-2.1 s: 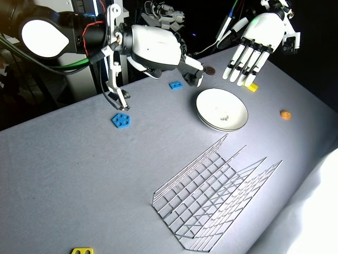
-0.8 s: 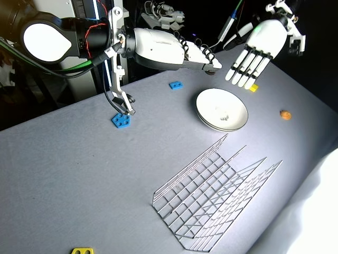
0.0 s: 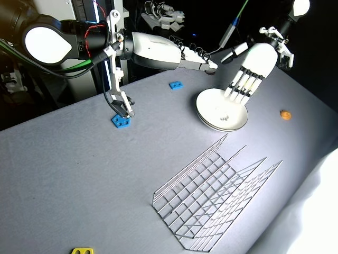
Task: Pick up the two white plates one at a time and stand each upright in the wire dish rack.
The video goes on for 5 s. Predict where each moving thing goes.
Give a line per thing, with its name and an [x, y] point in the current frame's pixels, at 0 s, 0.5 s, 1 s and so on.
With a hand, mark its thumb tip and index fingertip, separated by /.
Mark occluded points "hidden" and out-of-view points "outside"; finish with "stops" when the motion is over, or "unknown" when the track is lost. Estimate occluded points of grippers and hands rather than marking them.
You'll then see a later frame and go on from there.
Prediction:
white plate: [222, 109] [222, 109] [222, 109] [220, 111] [217, 113] [216, 114] [216, 114] [216, 114] [218, 114] [218, 113] [218, 110]
left robot hand: [162, 64]/[210, 63] [162, 64]/[210, 64] [162, 64]/[210, 65] [162, 70]/[212, 69] [165, 87]/[215, 78] [174, 111]/[218, 92] [183, 119]/[219, 103] [192, 122]/[217, 110] [198, 123]/[211, 114] [199, 123]/[210, 114] [201, 118]/[213, 109]
right robot hand: [222, 62]/[226, 96] [218, 64]/[221, 97] [216, 66]/[218, 99] [214, 67]/[214, 101] [209, 69]/[208, 104] [204, 71]/[204, 106] [202, 74]/[203, 106] [202, 74]/[203, 106] [202, 75]/[204, 107] [208, 68]/[213, 102] [220, 58]/[230, 93]

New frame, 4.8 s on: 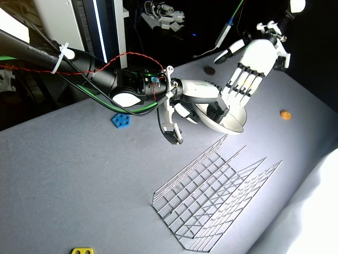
white plate: [218, 113] [218, 106] [219, 96] [222, 79] [227, 74] [237, 83] [245, 95] [243, 115] [240, 131] [240, 148] [243, 161]
left robot hand: [199, 122]/[210, 113] [205, 112]/[218, 103] [208, 100]/[221, 91] [211, 80]/[227, 73] [214, 71]/[232, 69] [224, 70]/[240, 76] [232, 80]/[249, 87] [233, 96]/[250, 107] [232, 111]/[249, 123] [233, 130]/[250, 143] [234, 144]/[252, 158]
right robot hand: [215, 62]/[222, 97] [228, 53]/[240, 87] [229, 50]/[243, 82] [231, 50]/[242, 83] [235, 51]/[244, 84] [238, 52]/[246, 87] [233, 57]/[240, 92] [224, 64]/[233, 99] [221, 67]/[231, 101] [221, 70]/[231, 103] [221, 70]/[232, 104]

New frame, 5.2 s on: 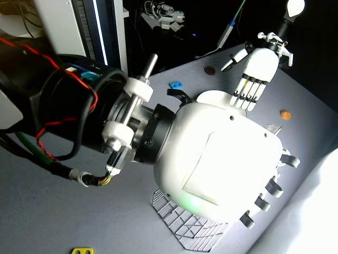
white plate: [243, 166] [245, 172] [241, 176] [232, 182] [224, 187] [219, 190] [215, 192] [213, 194] [213, 195] stops
left robot hand: [235, 149]/[253, 163] [237, 157]/[255, 172] [234, 162]/[251, 178] [228, 165]/[243, 182] [221, 168]/[235, 186] [217, 169]/[231, 188] [214, 171]/[228, 190] [213, 173]/[226, 191] [216, 170]/[231, 191] [222, 166]/[244, 191] [231, 156]/[270, 196]

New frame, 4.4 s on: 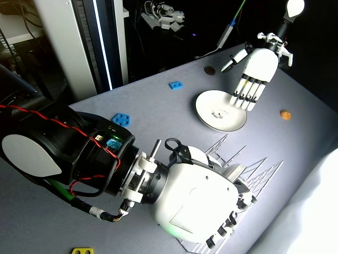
white plate: [221, 111] [221, 111] [221, 111] [222, 110] [227, 108] stops
left robot hand: [220, 168]/[238, 190] [229, 158]/[265, 195] [239, 149]/[292, 200] [243, 135]/[312, 188] [230, 106]/[308, 109] [213, 97]/[282, 84] [205, 98]/[265, 85] [204, 100]/[260, 86] [201, 103]/[250, 90] [198, 106]/[240, 95] [200, 112]/[237, 100]

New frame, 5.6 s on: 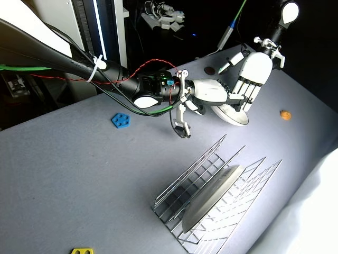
white plate: [228, 106] [229, 106] [227, 107] [220, 111] [218, 104] [228, 95] [230, 97] [230, 102] [231, 107] [230, 117] [230, 126]
left robot hand: [204, 114]/[236, 105] [211, 113]/[226, 108] [209, 114]/[222, 109] [205, 115]/[220, 111] [208, 105]/[224, 104] [217, 91]/[235, 98] [220, 90]/[237, 98] [222, 92]/[238, 100] [223, 94]/[239, 103] [223, 102]/[239, 111] [223, 110]/[239, 120]
right robot hand: [218, 72]/[229, 104] [218, 72]/[229, 104] [219, 72]/[229, 104] [223, 72]/[234, 105] [226, 67]/[239, 101] [225, 62]/[235, 95] [224, 61]/[234, 94] stops

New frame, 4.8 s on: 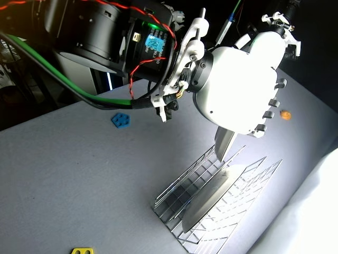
white plate: [213, 198] [213, 198] [214, 198] [214, 198] [213, 198] [213, 198] [214, 199] [215, 202] [216, 204] [216, 207] [216, 209]
white plate: [231, 122] [229, 133] [227, 140] [223, 146] [218, 151] [213, 156] [209, 158] [206, 160] [206, 162] stops
left robot hand: [223, 106]/[240, 116] [222, 116]/[239, 126] [220, 123]/[236, 133] [217, 129]/[233, 140] [212, 135]/[227, 146] [206, 141]/[221, 151] [202, 144]/[217, 155] [200, 147]/[214, 158] [198, 149]/[213, 160] [197, 149]/[216, 162] [195, 147]/[225, 161]

